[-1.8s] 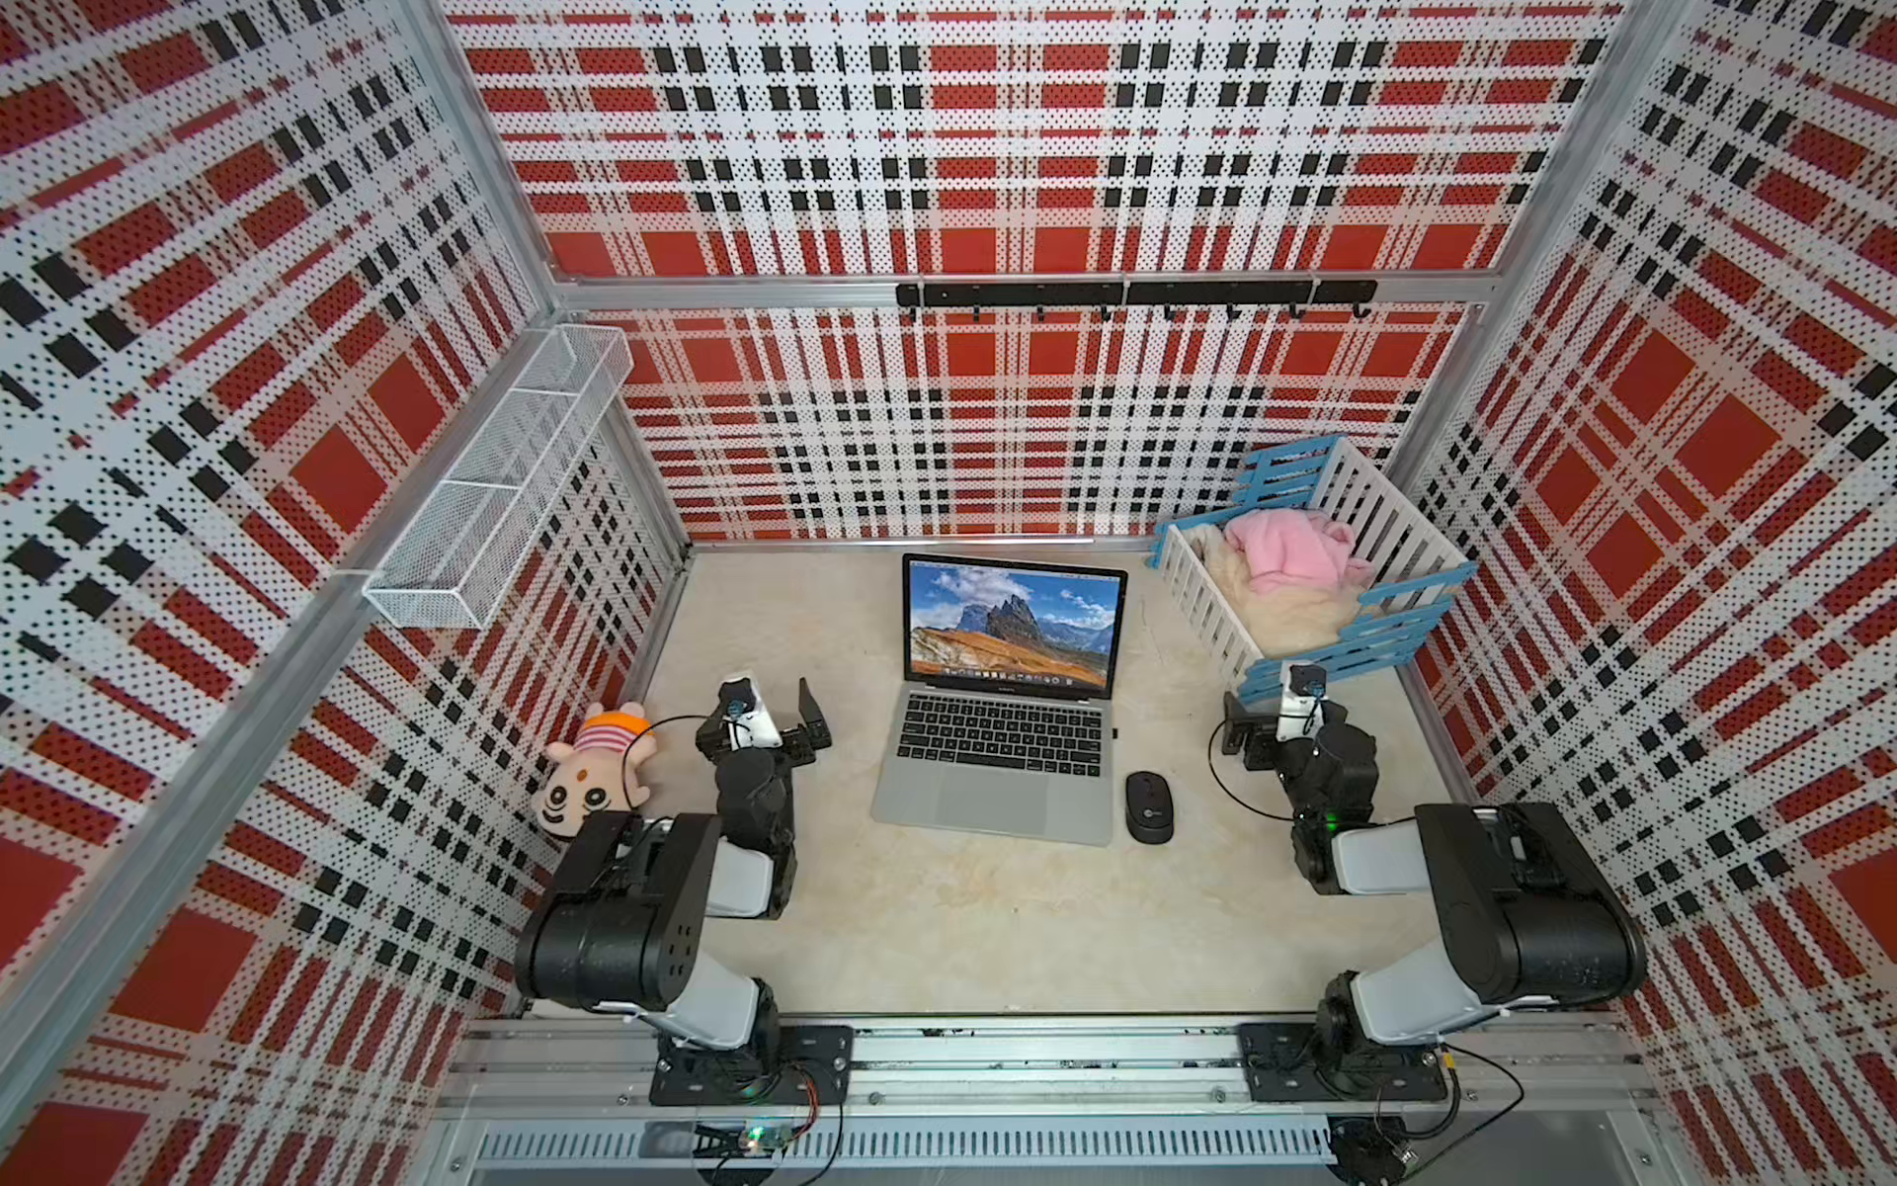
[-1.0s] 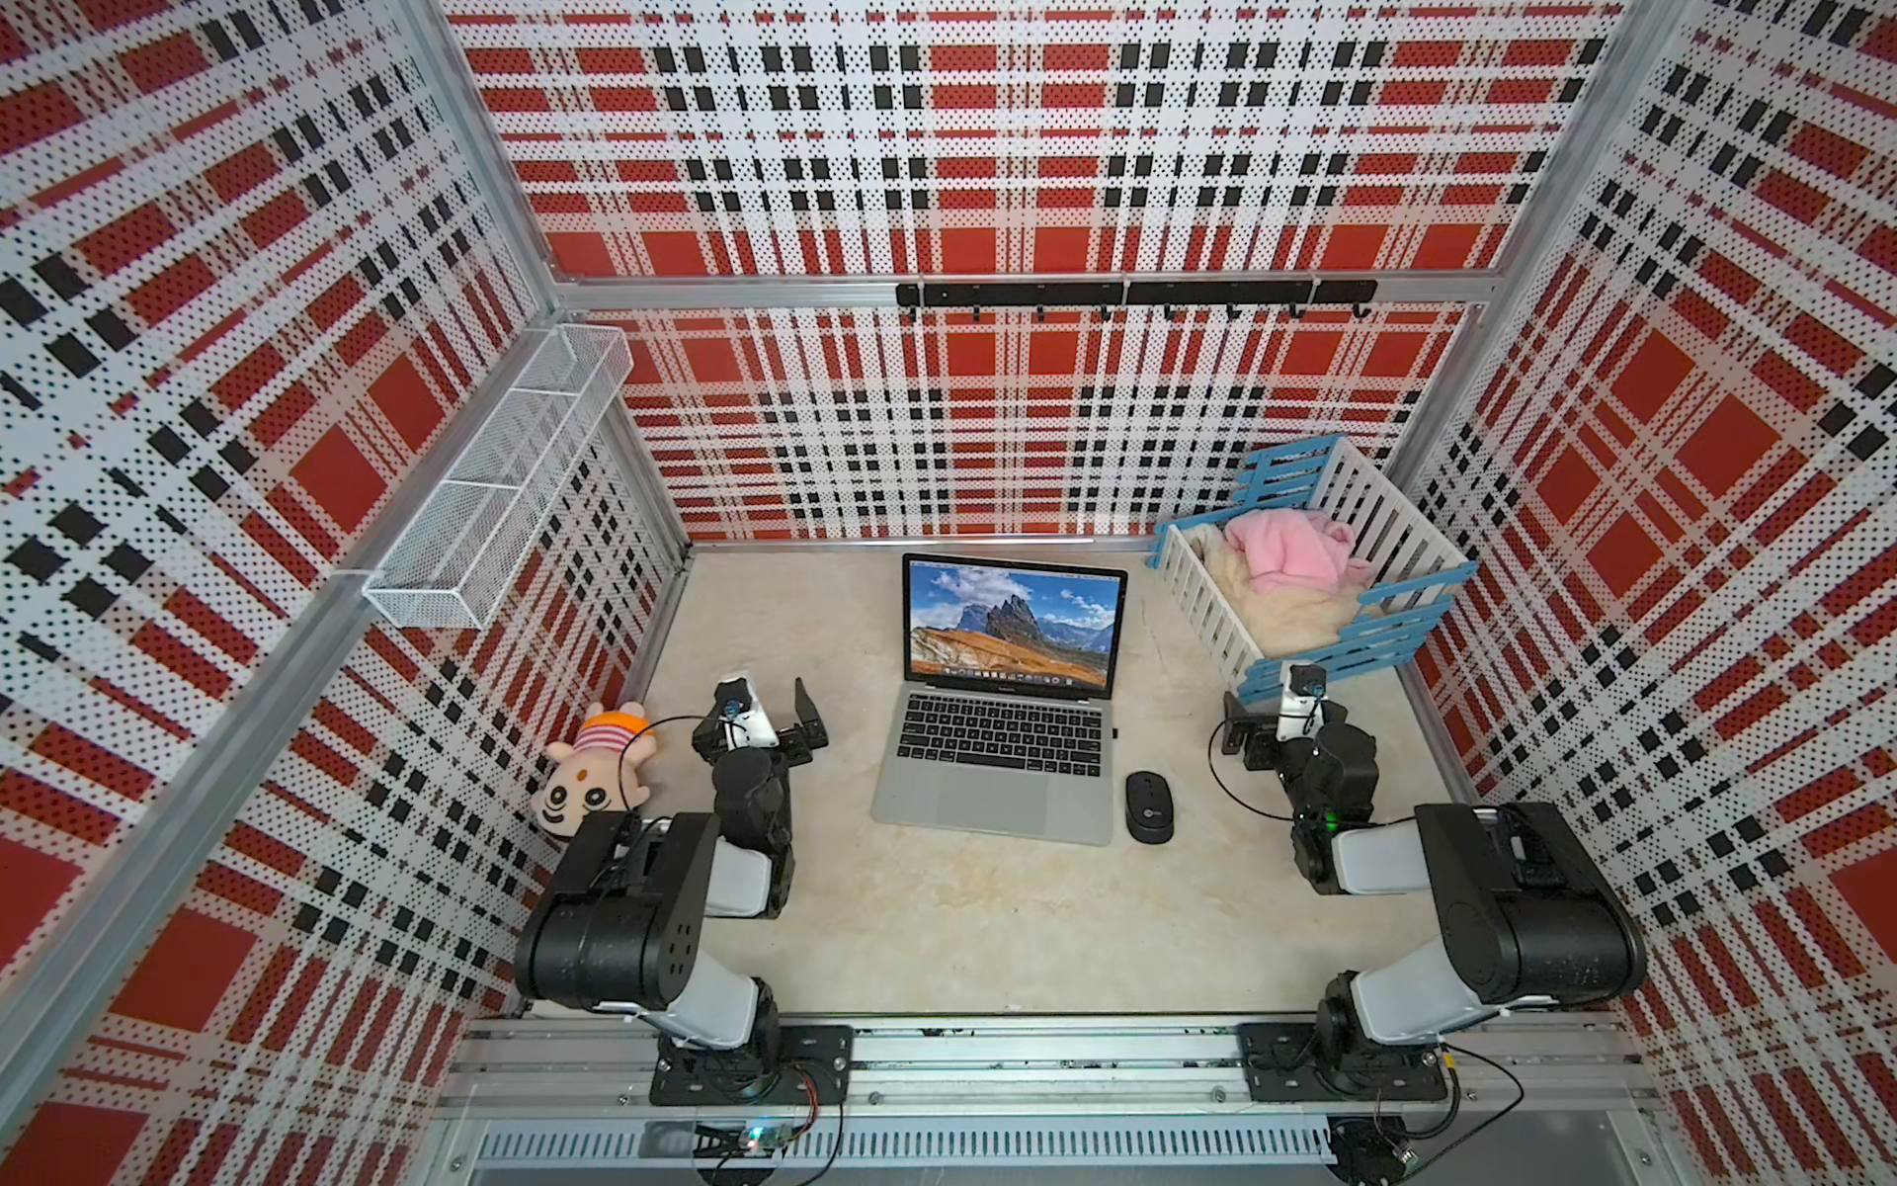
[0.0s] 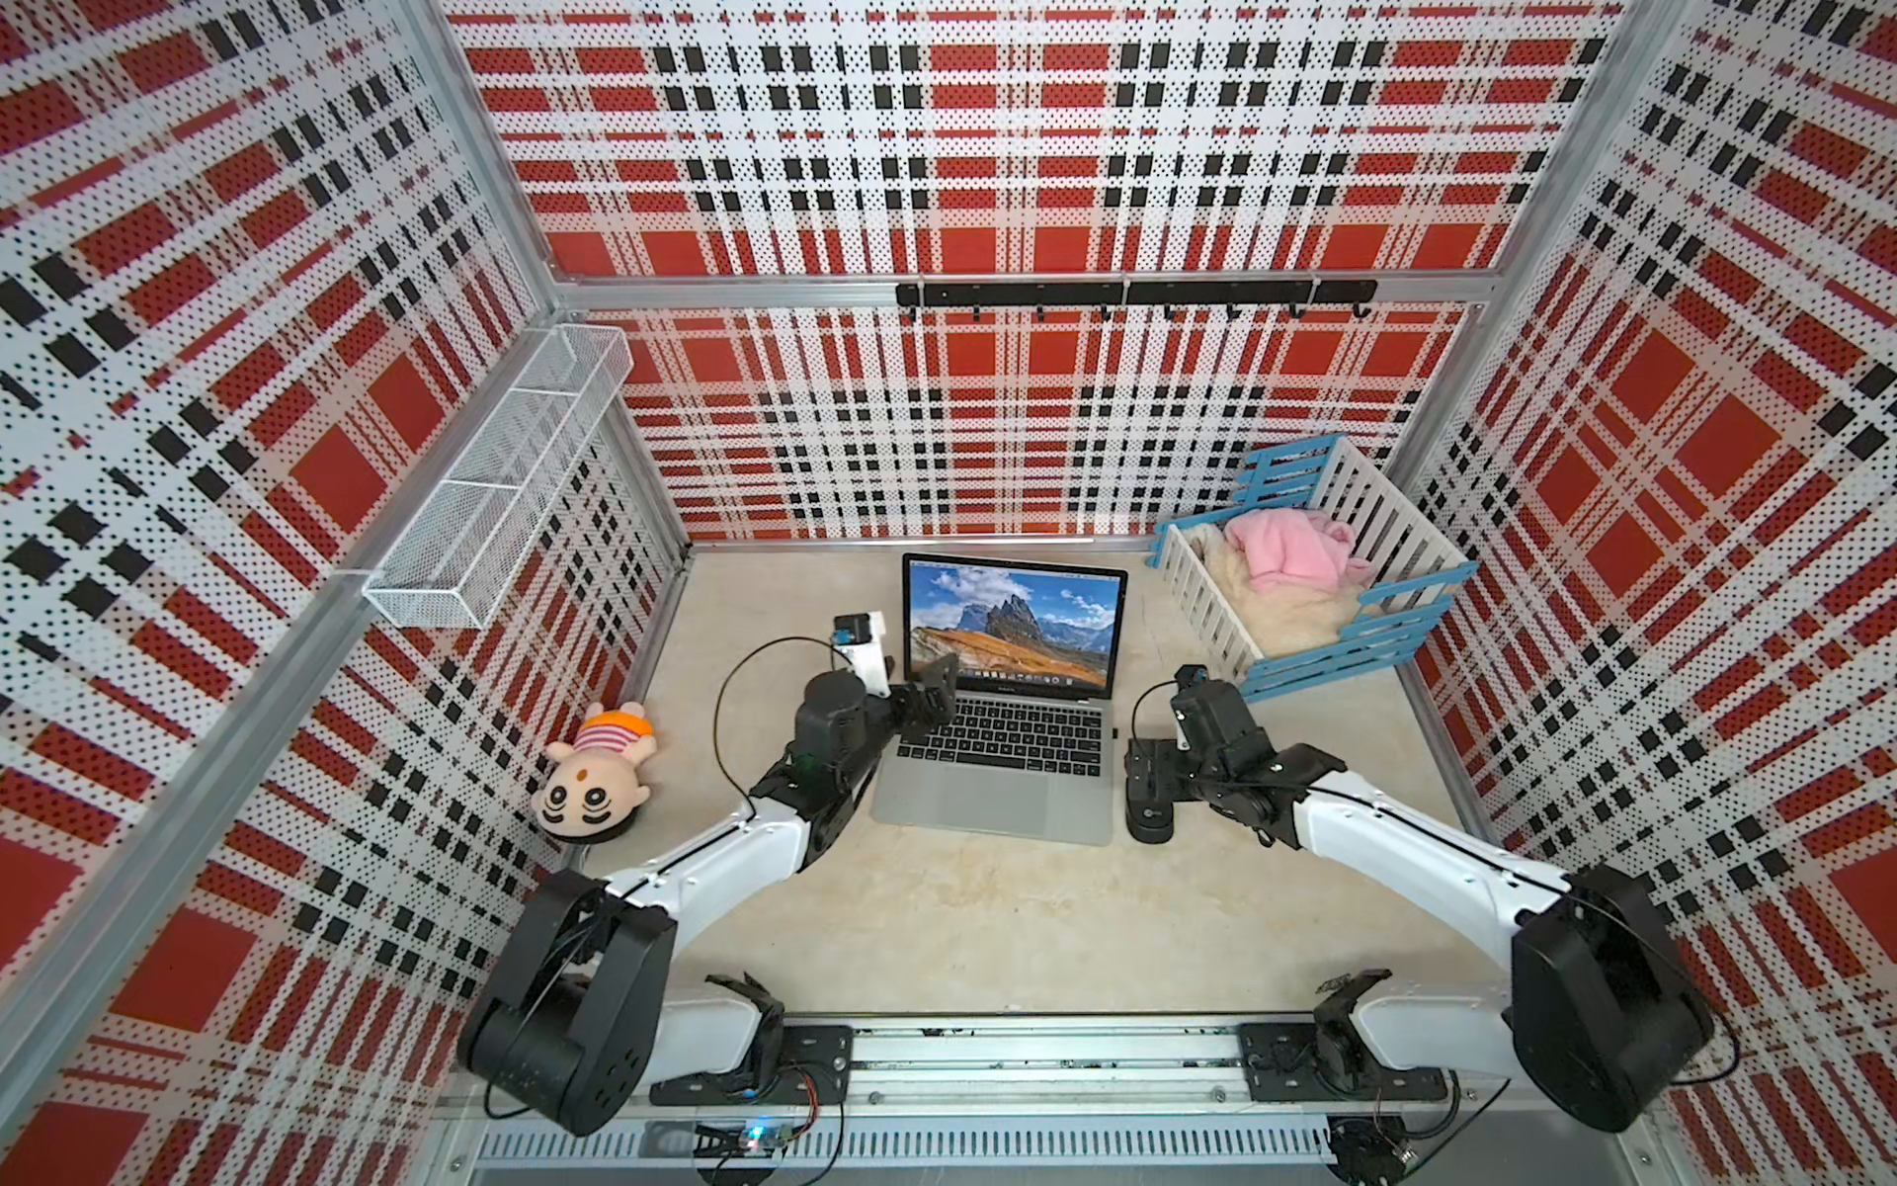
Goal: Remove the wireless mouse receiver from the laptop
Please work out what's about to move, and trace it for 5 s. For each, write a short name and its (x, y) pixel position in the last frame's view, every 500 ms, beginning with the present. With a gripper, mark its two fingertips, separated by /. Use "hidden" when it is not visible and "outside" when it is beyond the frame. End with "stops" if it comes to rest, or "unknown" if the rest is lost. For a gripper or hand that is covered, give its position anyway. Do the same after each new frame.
black wireless mouse: (1150, 806) (1150, 806) (1150, 806) (1147, 809) (1138, 771) (1113, 762) (1089, 753) (1064, 744) (1057, 745) (1055, 751) (1048, 760)
robot's left gripper: (891, 660)/(953, 659) (938, 705)/(998, 710) (935, 711)/(996, 718) (932, 718)/(993, 725) (915, 706)/(974, 710) (908, 690)/(961, 691) (919, 683)/(965, 686) (962, 690)/(1006, 702) (999, 709)/(1034, 741) (954, 667)/(993, 718) (969, 687)/(1004, 765)
robot's right gripper: (1131, 759)/(1204, 759) (1123, 791)/(1192, 789) (1123, 801)/(1182, 799) (1126, 804)/(1173, 803) (1117, 762)/(1164, 755) (1038, 705)/(1074, 677) (1042, 766)/(1062, 718) (1047, 759)/(1065, 706) (1049, 762)/(1065, 708) (1050, 773)/(1065, 718) (1036, 771)/(1047, 713)

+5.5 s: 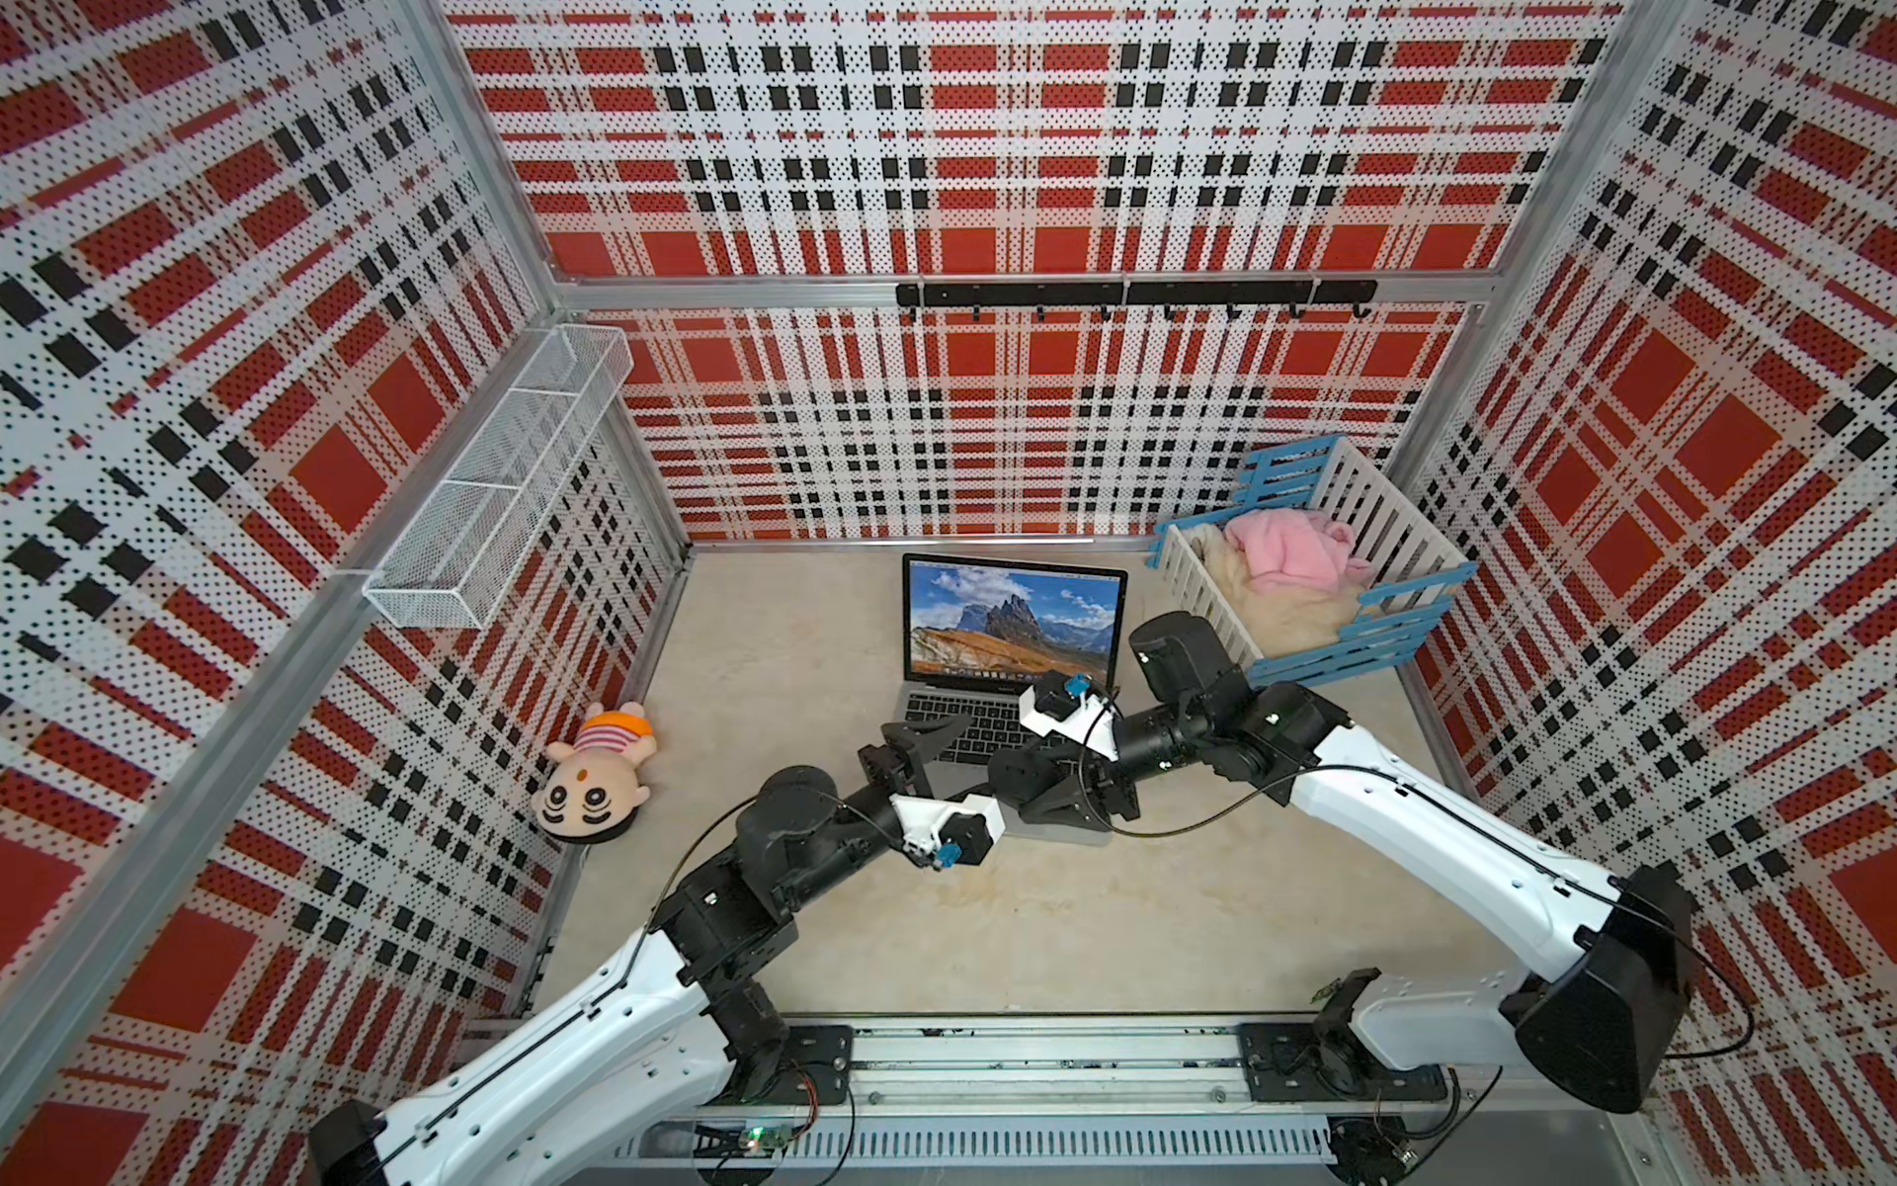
black wireless mouse: (1029, 777) (1021, 805) (1018, 823) (1022, 828) (1034, 833) (1067, 673) (1076, 688) (1071, 688) (1064, 688) stops
robot's left gripper: (970, 720)/(991, 785) (1000, 765)/(1003, 821) (1007, 789)/(1006, 821) (1007, 800)/(1005, 821) (1012, 802)/(1010, 823) (1039, 671)/(1050, 691) (1062, 714)/(1069, 723) (1050, 723)/(1055, 729) (1045, 724)/(1050, 730) (1040, 722)/(1046, 729) (978, 677)/(996, 702)
robot's right gripper: (1023, 814)/(1021, 760) (1015, 839)/(1009, 789) (1009, 857)/(1001, 808) (1010, 859)/(1002, 810) (1014, 806)/(1016, 742) (1103, 662)/(1159, 620) (1103, 648)/(1137, 607) (1067, 687)/(1074, 649) (1057, 692)/(1061, 669) stops

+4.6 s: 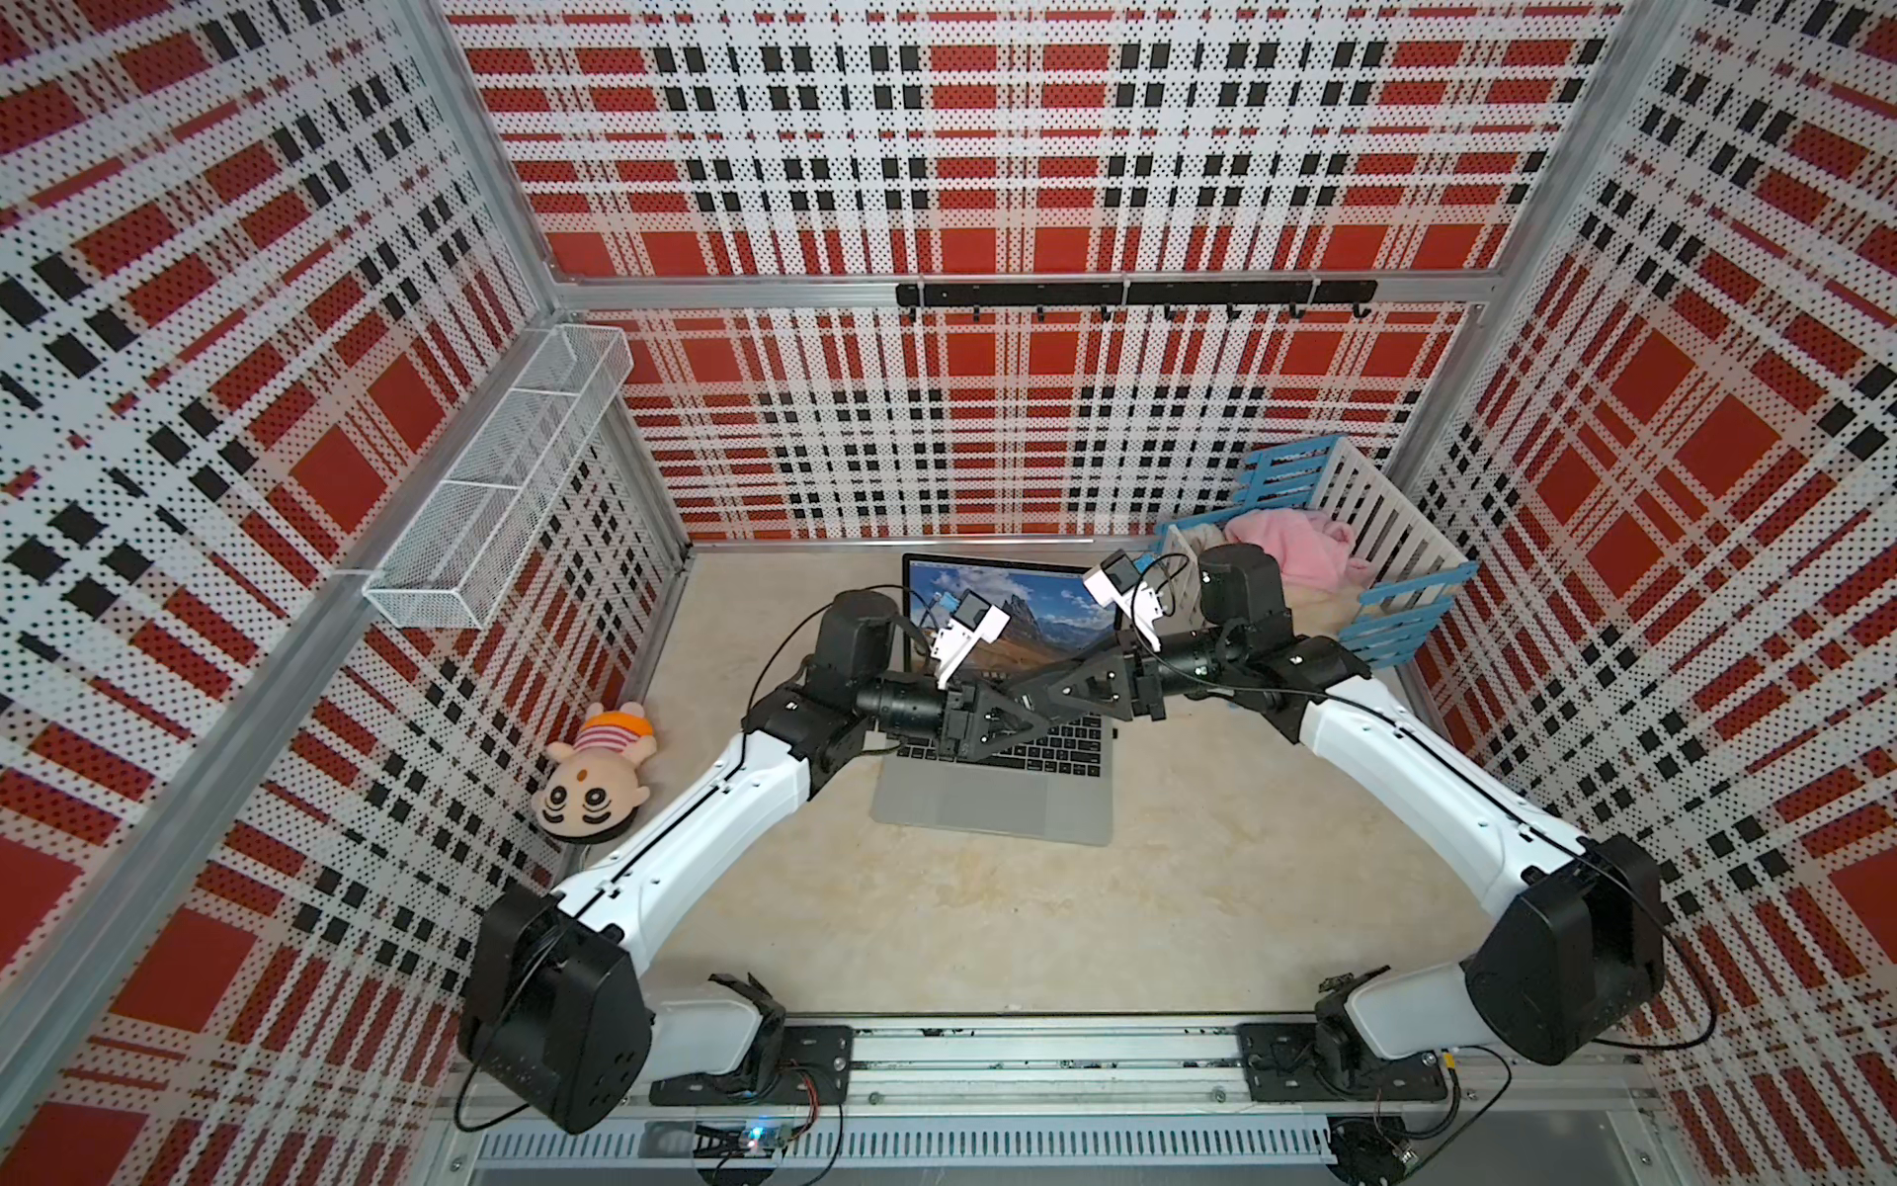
black wireless mouse: (1058, 688) (1049, 694) (1052, 682) (1047, 687) (1042, 692) (1035, 699) (1024, 731) (1020, 747) stops
black mouse battery cover: (1085, 685) (1079, 691) (1079, 682) (1074, 687) (1069, 692) (1062, 699) (1051, 731) (1046, 747) stops
robot's left gripper: (1036, 715)/(1044, 726) (978, 667)/(993, 695) (1008, 672)/(1011, 694) (1021, 684)/(1021, 695) (1020, 684)/(1020, 691) (1021, 690)/(1020, 696) (1009, 725)/(1011, 726) (1007, 741)/(1010, 742) stops
robot's right gripper: (1050, 692)/(1050, 680) (1054, 690)/(1057, 680) (1055, 677)/(1057, 667) (1046, 684)/(1048, 674) (1036, 690)/(1037, 680) (1033, 688)/(1042, 660) (1058, 739)/(1078, 719) (1039, 760)/(1057, 744) (1027, 760)/(1045, 747) (1018, 765)/(1035, 754) (1018, 764)/(1031, 755)

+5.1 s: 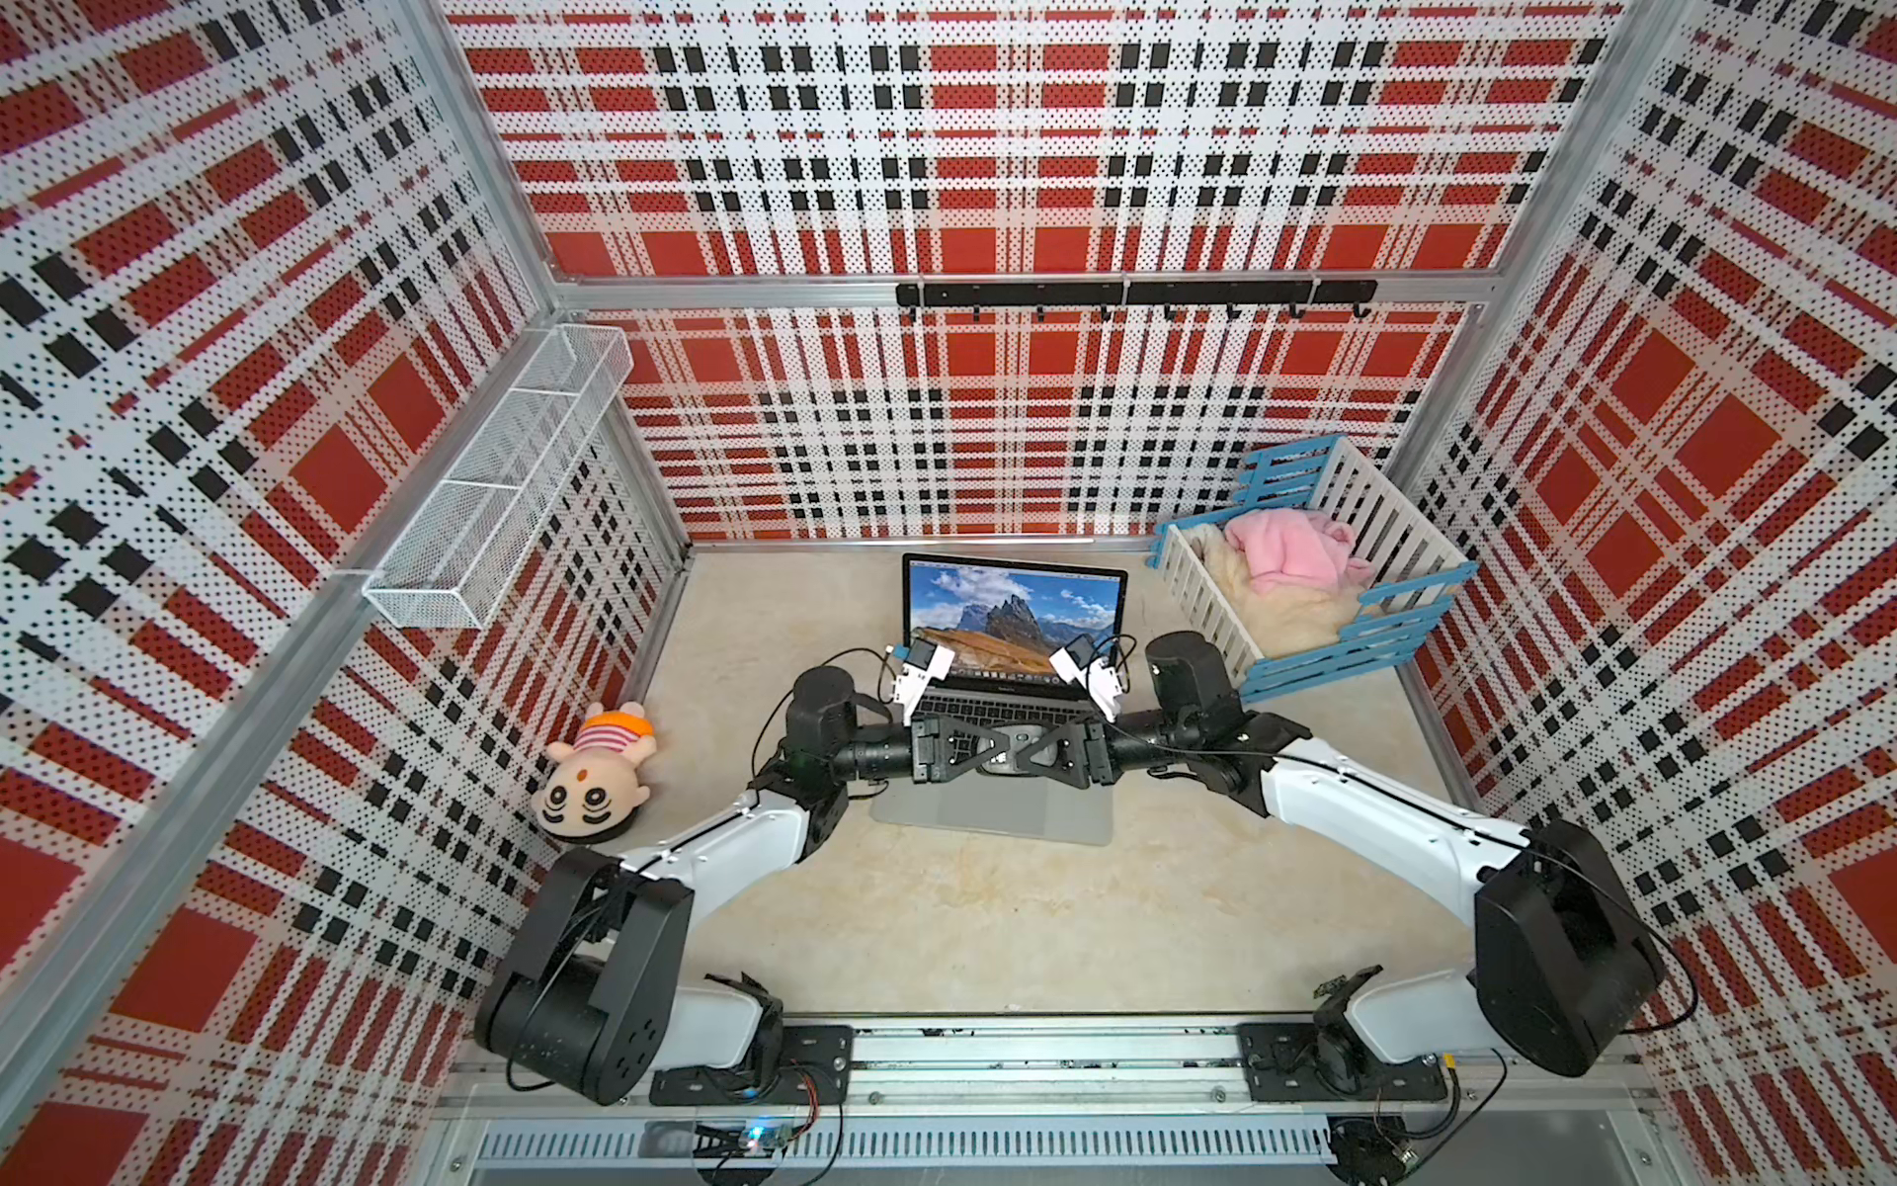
black wireless mouse: (1020, 750) (1017, 750) (1019, 747) (1020, 747) (1020, 747) (1020, 747) (1019, 747) (1013, 744) (1011, 744) (996, 733) (969, 724)
robot's left gripper: (1003, 743)/(1007, 744) (1003, 744)/(1006, 745) (1006, 742)/(1009, 743) (1005, 743)/(1008, 742) (1005, 740)/(1008, 739) (1004, 740)/(1008, 739) (1003, 740)/(1006, 739) (999, 738)/(1003, 737) (994, 737)/(997, 736) (977, 725)/(981, 723) (951, 717)/(955, 712)
robot's right gripper: (1017, 762)/(1030, 754) (1017, 763)/(1029, 755) (1014, 760)/(1029, 749) (1014, 753)/(1038, 736) (1044, 737)/(1070, 724) (1043, 746)/(1060, 737) stops

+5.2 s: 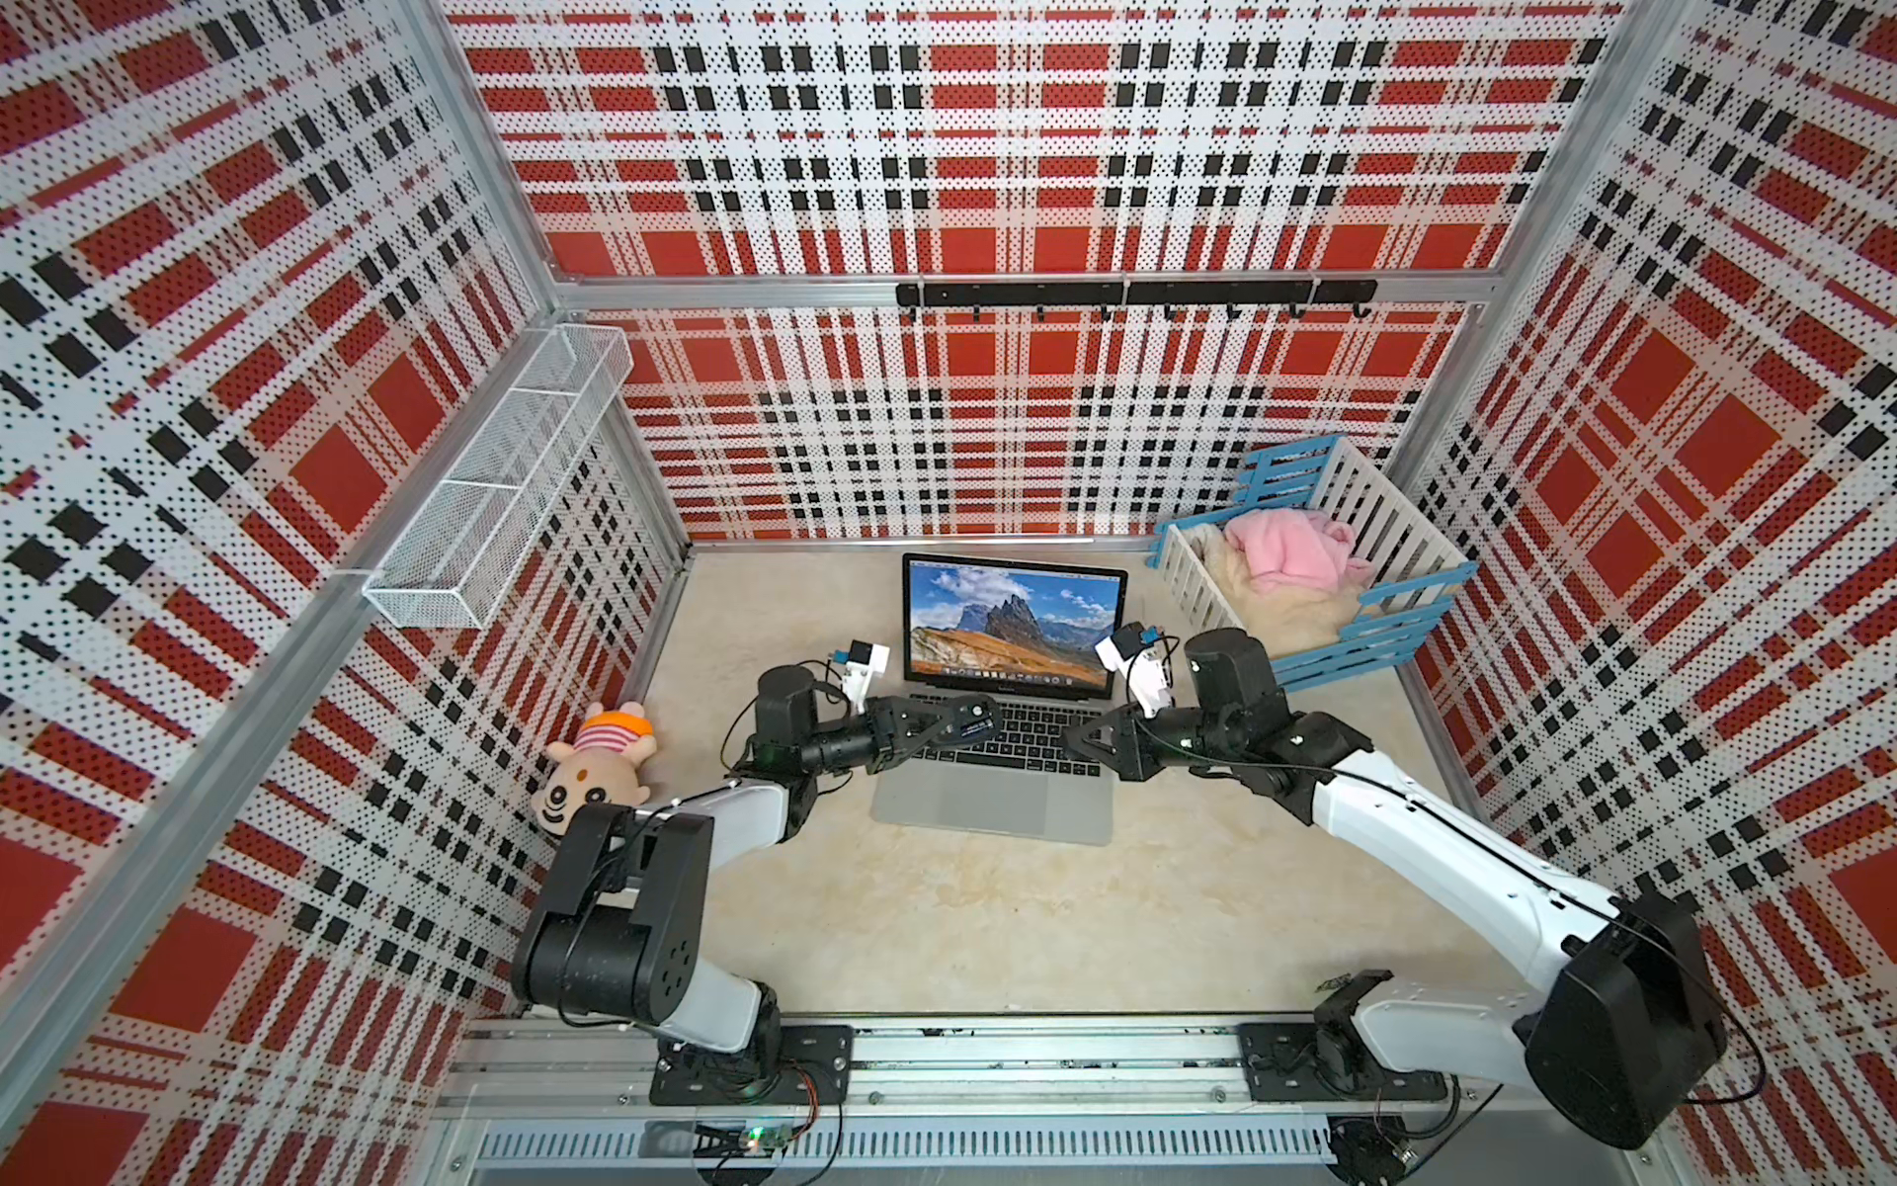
black wireless mouse: (957, 720) (1011, 801) (1032, 852) (1037, 867) stops
black mouse battery cover: (1073, 741) (1180, 786) (1197, 799) stops
robot's left gripper: (948, 724)/(953, 718) (1000, 802)/(1007, 797) (1021, 858)/(1030, 853) (1025, 866)/(1033, 862) (1011, 861)/(1026, 853) (938, 810)/(962, 801) (886, 714)/(914, 712) stops
robot's right gripper: (1072, 738)/(1076, 736) (1155, 779)/(1161, 777) (1183, 797)/(1194, 792) (1152, 795)/(1197, 779) (1131, 752)/(1191, 737) (1116, 740)/(1162, 706) (1129, 751)/(1164, 707) (1132, 776)/(1157, 730) (1133, 763)/(1154, 716) (1125, 761)/(1142, 717) (1117, 754)/(1130, 714)

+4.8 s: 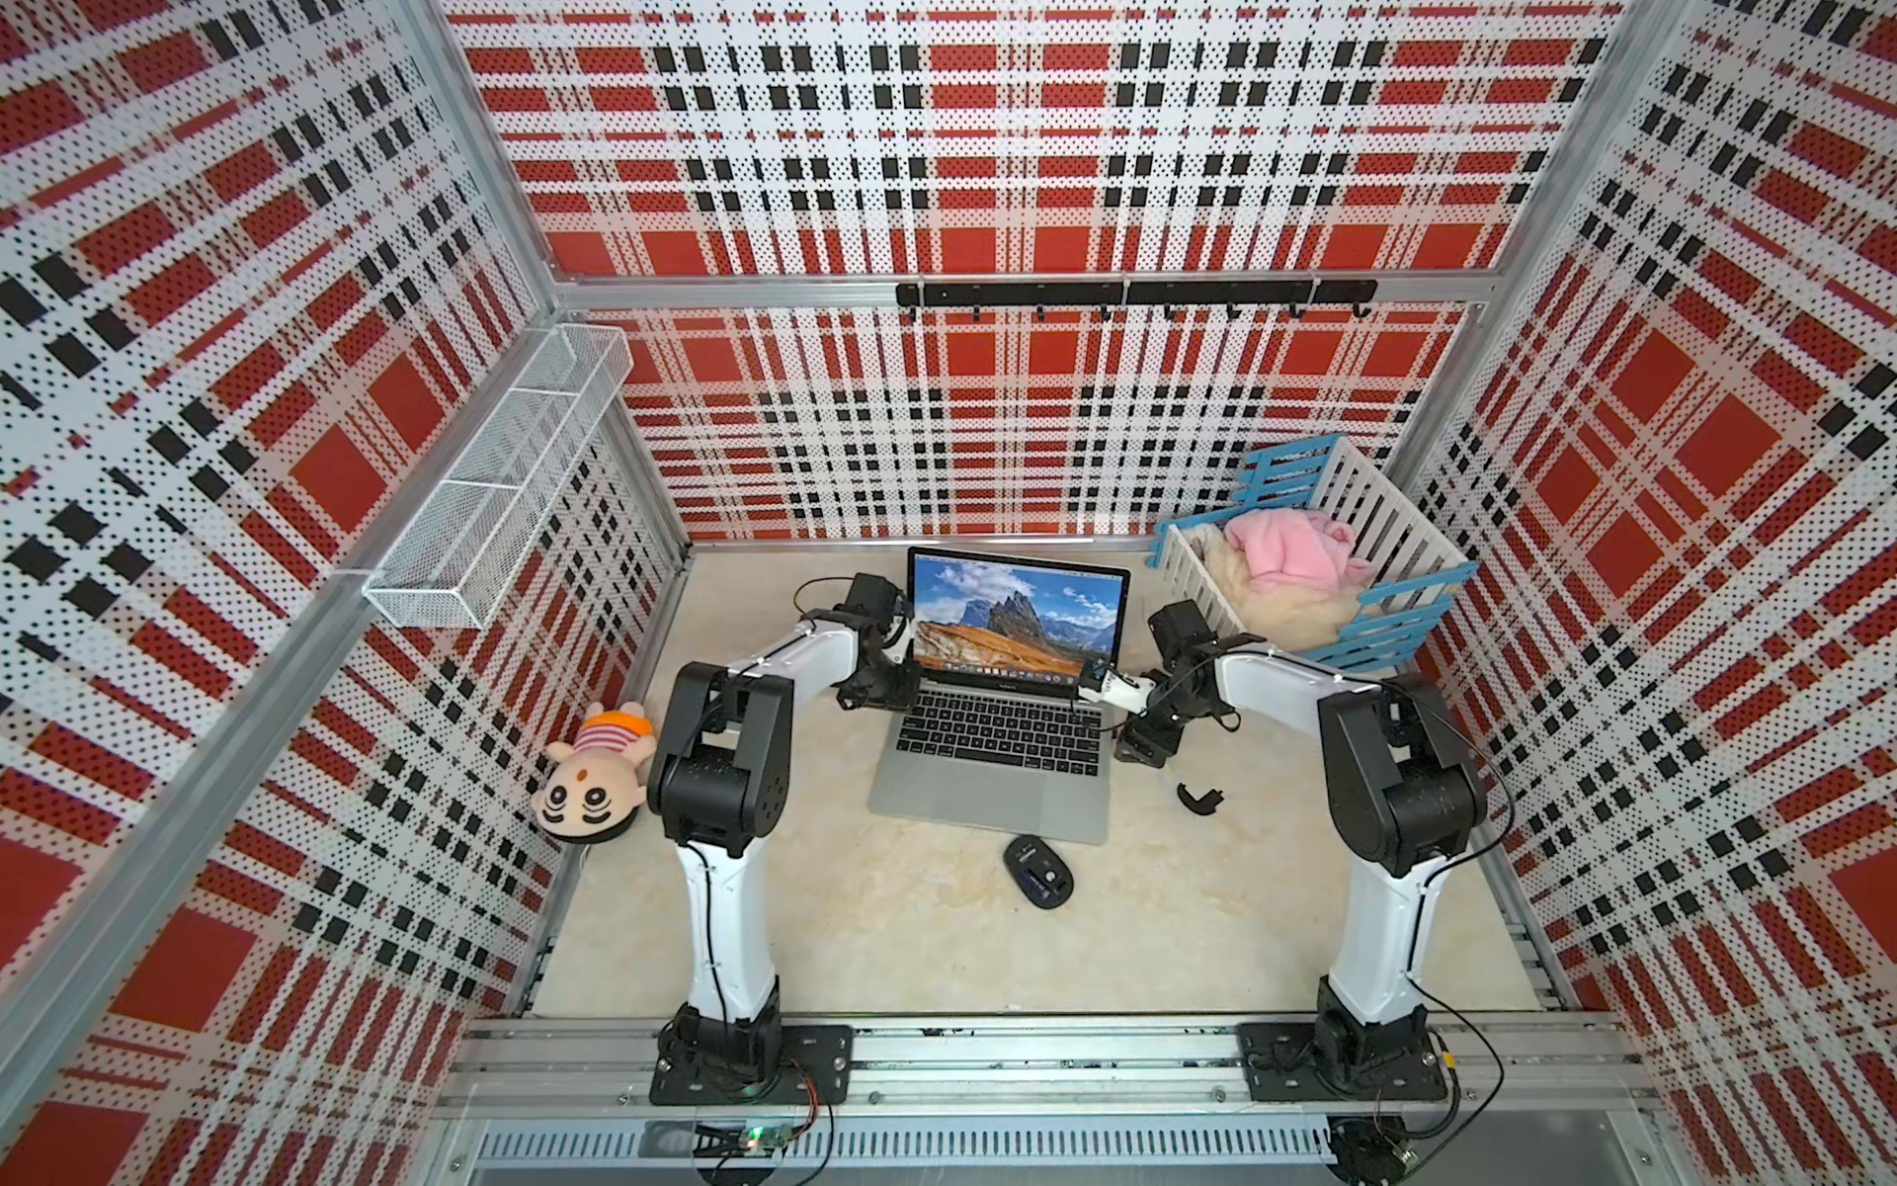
robot's left gripper: (892, 704)/(916, 708) (897, 705)/(918, 708) (899, 705)/(918, 708) (900, 705)/(919, 708) (898, 705)/(917, 708) (897, 704)/(916, 708) (895, 703)/(915, 708) (895, 703)/(915, 708) (895, 702)/(919, 708) (876, 696)/(904, 694) (999, 712)/(1018, 708)
robot's right gripper: (1120, 756)/(1134, 713) (1116, 745)/(1124, 715) (1114, 742)/(1117, 723) (1114, 742)/(1116, 723) (1115, 740)/(1116, 729) (1121, 738)/(1122, 728) (1125, 740)/(1126, 729) (1145, 743)/(1146, 732) (1153, 750)/(1154, 739) (1129, 732)/(1131, 720) (1065, 745)/(1065, 731)

